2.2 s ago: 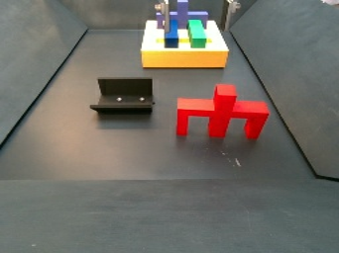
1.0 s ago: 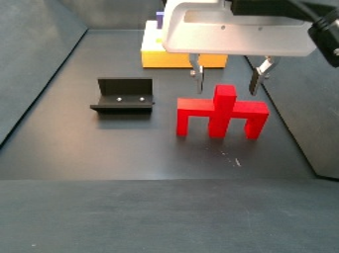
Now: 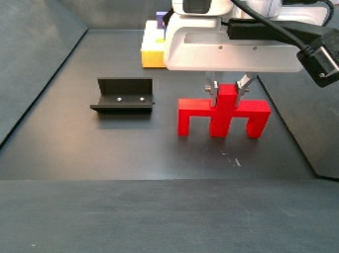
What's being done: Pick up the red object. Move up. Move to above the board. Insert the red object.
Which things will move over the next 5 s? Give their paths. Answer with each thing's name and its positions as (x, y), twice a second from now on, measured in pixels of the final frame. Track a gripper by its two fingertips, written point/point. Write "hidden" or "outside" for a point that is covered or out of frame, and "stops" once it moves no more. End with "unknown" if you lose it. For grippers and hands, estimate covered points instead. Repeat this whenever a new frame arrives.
red three-legged block: (224, 110) (222, 109) (221, 108) (219, 107) (223, 85) (239, 20) hidden hidden hidden hidden (184, 1)
gripper: (208, 103)/(237, 103) (212, 101)/(233, 101) (209, 99)/(230, 100) (208, 99)/(230, 100) (211, 74)/(235, 75) outside outside outside outside outside outside

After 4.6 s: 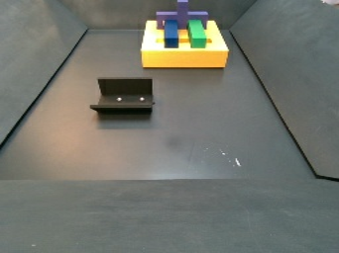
red three-legged block: hidden (184, 1) (183, 8) (182, 11) (183, 15) (183, 18) (182, 21) (183, 22) (183, 23) (184, 25) (184, 29)
gripper: outside outside outside (174, 1)/outside (173, 1)/(188, 0) (175, 2)/(189, 1) (173, 11)/(187, 10) (174, 12)/(188, 11) (177, 16)/(190, 15) (177, 16)/(191, 15) (176, 20)/(189, 20)

